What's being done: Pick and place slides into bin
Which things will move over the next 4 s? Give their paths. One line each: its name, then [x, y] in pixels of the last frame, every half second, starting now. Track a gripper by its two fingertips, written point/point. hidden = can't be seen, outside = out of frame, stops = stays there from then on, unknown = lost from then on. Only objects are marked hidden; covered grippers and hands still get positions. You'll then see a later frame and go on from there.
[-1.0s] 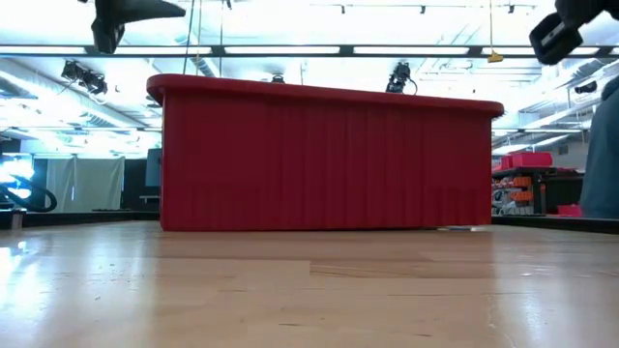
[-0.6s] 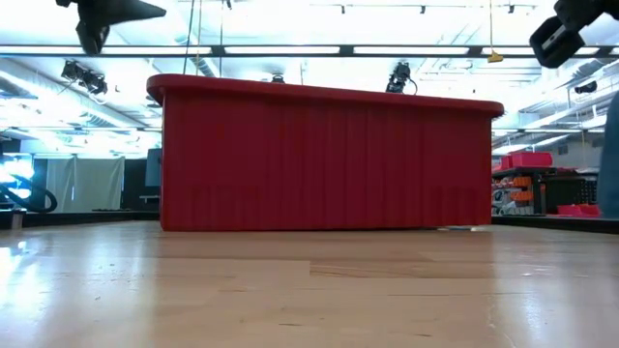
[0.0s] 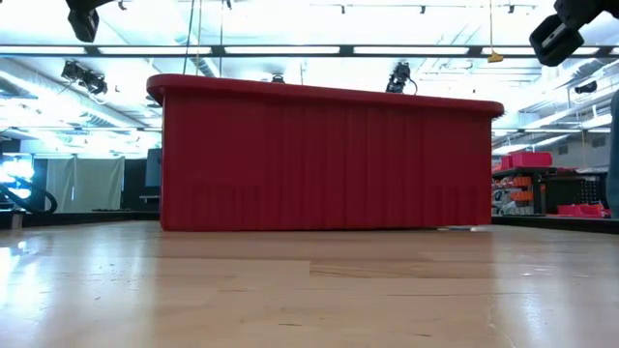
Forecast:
robot's left gripper: outside outside outside [162, 1]/outside outside [169, 32]/[159, 19] [163, 31]/[153, 19] [163, 36]/[154, 25] [164, 36]/[153, 25]

